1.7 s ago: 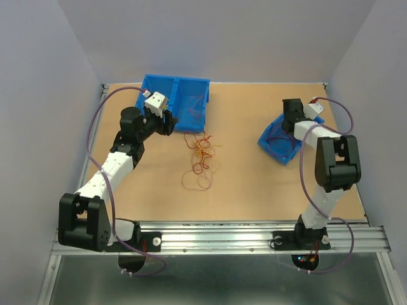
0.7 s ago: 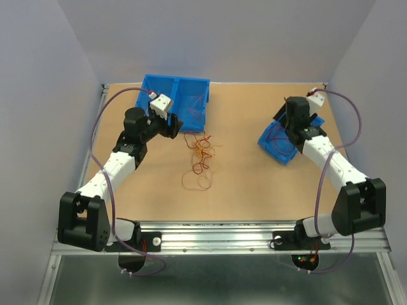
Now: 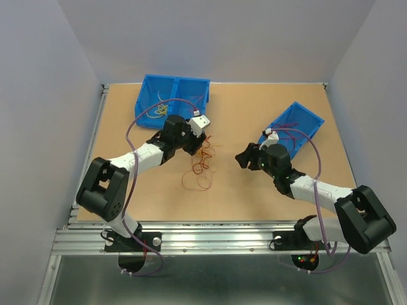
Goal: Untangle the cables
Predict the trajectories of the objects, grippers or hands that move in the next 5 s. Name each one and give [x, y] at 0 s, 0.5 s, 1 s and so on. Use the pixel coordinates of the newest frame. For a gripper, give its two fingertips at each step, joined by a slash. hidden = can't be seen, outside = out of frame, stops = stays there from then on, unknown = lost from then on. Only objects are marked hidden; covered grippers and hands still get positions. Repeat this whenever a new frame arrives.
red cable: [201, 152] [207, 155] [213, 157] [217, 164] [218, 166] [204, 140] [187, 108] [192, 110] [206, 128] [221, 147] [229, 157]
yellow cable: [202, 151] [207, 154] [211, 156] [213, 165] [214, 169] [211, 166] [208, 161] [207, 161] [205, 167] [203, 172] [203, 172]
thin pink cable: [198, 172] [198, 174] [198, 177] [197, 181] [198, 183] [195, 180] [192, 175] stops
thin orange and yellow cable bundle: [203, 162] [205, 166] [206, 170] [206, 176] [207, 178] [203, 176] [198, 174] [198, 175] [200, 177] stops
robot's left gripper: [194, 137]/[202, 145] [198, 141]/[198, 141] [210, 142]/[210, 142] [218, 156]/[218, 156] [217, 158]/[217, 158] [218, 165]/[218, 165] [201, 87]/[201, 87] [99, 16]/[99, 16] [200, 68]/[200, 68] [221, 114]/[221, 114] [230, 133]/[230, 133]
robot's right gripper: [235, 156]/[244, 156] [232, 157]/[242, 155] [216, 164]/[225, 158] [211, 163]/[220, 157] [222, 159]/[232, 155] [215, 159]/[225, 156] [207, 158]/[219, 155] [210, 160]/[221, 157] [220, 163]/[236, 157] [228, 165]/[241, 153] [207, 168]/[215, 157]

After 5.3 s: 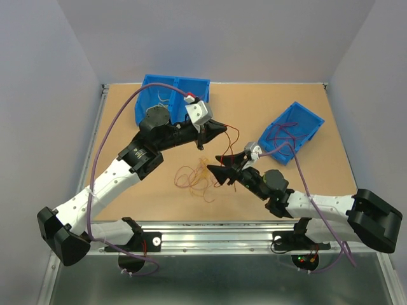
red cable: [229, 152] [219, 143] [236, 152] [246, 146] [246, 127] [266, 112] [276, 115] [282, 131] [282, 133] [281, 131] [279, 124]
robot's left gripper: [227, 127]/[227, 127] [212, 111]/[212, 111] [225, 128]/[225, 128] [226, 126]/[232, 134] [206, 114]/[214, 123] [190, 108]/[202, 115] [192, 110]/[203, 118] stops
robot's right gripper: [207, 165]/[213, 158] [211, 162]/[211, 162] [228, 156]/[228, 156] [247, 132]/[247, 132] [256, 115]/[256, 115] [281, 105]/[281, 105] [285, 104]/[285, 104] [300, 126]/[300, 126] [293, 124]/[293, 124] [280, 105]/[280, 105] [286, 104]/[286, 104]

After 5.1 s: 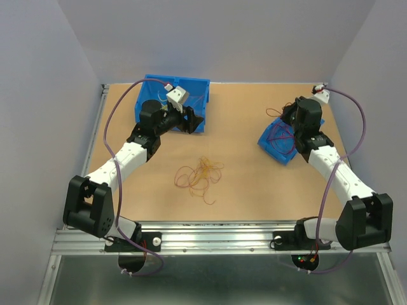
red cable: [279, 123] [282, 132] [281, 135] [280, 140] stops
yellow cable: [203, 172] [203, 172] [203, 172] [203, 172] [203, 172] [202, 170] [205, 144] [204, 151] [203, 158] stops
thin pink cable: [193, 177] [193, 177] [193, 177] [193, 177] [193, 177] [191, 177] [201, 158] [201, 163] [200, 169] [201, 169] [206, 168]
thin orange and yellow cable bundle: [201, 178] [201, 178] [201, 178] [201, 178] [201, 178] [200, 177] [204, 155] [204, 160] [203, 167] [203, 168] [203, 171]
robot's left gripper: [193, 110]/[204, 118] [193, 110]/[204, 118] [193, 110]/[204, 118] [196, 118]/[205, 127] [191, 121]/[201, 132] [191, 118]/[201, 129] [201, 129]/[207, 142] [205, 137]/[208, 153] [207, 137]/[210, 152] [210, 140]/[212, 155] [211, 151]/[211, 151]
robot's right gripper: [287, 108]/[287, 108] [296, 132]/[296, 132] [290, 129]/[299, 136] [262, 131]/[274, 134] [219, 165]/[232, 160] [217, 159]/[218, 159] [215, 137]/[215, 137] [211, 145]/[211, 145] [208, 149]/[208, 149] [207, 147]/[207, 147] [206, 146]/[209, 142]

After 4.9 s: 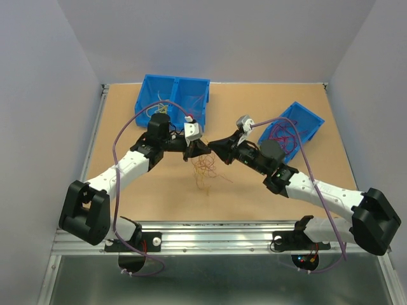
yellow cable: [202, 159] [200, 156] [199, 150] [155, 75] [142, 54] [152, 85] [160, 101] [162, 107] [160, 111] [157, 110] [156, 107]
thin pink cable: [206, 168] [203, 166] [202, 161] [199, 167] [198, 170] stops
thin orange and yellow cable bundle: [203, 171] [202, 168] [202, 165] [199, 173] [199, 178] [200, 179] stops
robot's left gripper: [211, 151]/[211, 151] [210, 148]/[210, 148] [203, 136]/[203, 136] [148, 35]/[148, 35] [127, 13]/[127, 13] [148, 56]/[148, 56] [153, 87]/[153, 87] [159, 100]/[159, 100] [157, 103]/[158, 103] [153, 94]/[161, 99] [152, 91]/[166, 99]
robot's right gripper: [207, 145]/[208, 144] [201, 155]/[209, 146] [201, 156]/[201, 156] [207, 169]/[207, 169] [209, 171]/[209, 171] [210, 173]/[210, 173] [213, 174]/[213, 174] stops

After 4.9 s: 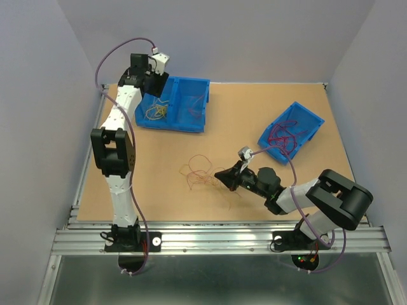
thin pink cable: [200, 170] [202, 169] [205, 170] [205, 170] [205, 169] [212, 118] [211, 113] [217, 115] [208, 96] [186, 79] [182, 78]
thin orange and yellow cable bundle: [202, 178] [204, 177] [205, 177] [205, 177] [203, 174] [206, 135] [195, 138] [203, 142] [199, 146] [184, 161] [179, 170]
robot's left gripper: [150, 86]/[162, 92] [194, 122]/[202, 138] [212, 154]/[213, 173] [215, 164]/[216, 173] [215, 166]/[215, 166] [210, 93]/[210, 93] [210, 90]/[210, 90] [217, 100]/[217, 100] [214, 70]/[214, 70] [157, 16]/[157, 16] [163, 16]/[163, 16]
robot's right gripper: [214, 174]/[214, 174] [216, 170]/[216, 170] [217, 169]/[217, 169] [217, 168]/[217, 168] [216, 169]/[218, 168] [212, 175]/[221, 170] [209, 164]/[221, 153] [202, 140]/[214, 128] [201, 142]/[205, 139] [213, 177]/[215, 175] [206, 179]/[217, 168]

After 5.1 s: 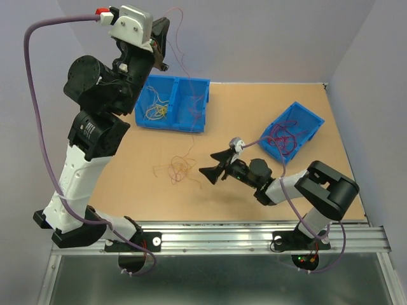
thin pink cable: [185, 79] [184, 75] [187, 89] [189, 93] [190, 104] [191, 108] stops
robot's left gripper: [167, 19]/[167, 19] [166, 21]/[166, 21] [172, 39]/[172, 39] [184, 74]/[184, 74] [179, 82]/[179, 82] [182, 92]/[182, 92] [177, 86]/[186, 89] [175, 89]/[184, 92] [161, 108]/[177, 117] [183, 158]/[190, 175] [184, 167]/[189, 178]
robot's right gripper: [199, 168]/[209, 155] [177, 139]/[179, 137] [181, 125]/[181, 125] [176, 112]/[176, 112] [180, 104]/[180, 104] [182, 105]/[182, 105] [185, 98]/[185, 98] [183, 97]/[192, 97] [194, 117]/[206, 113] [210, 168]/[222, 162] [217, 167]/[229, 162]

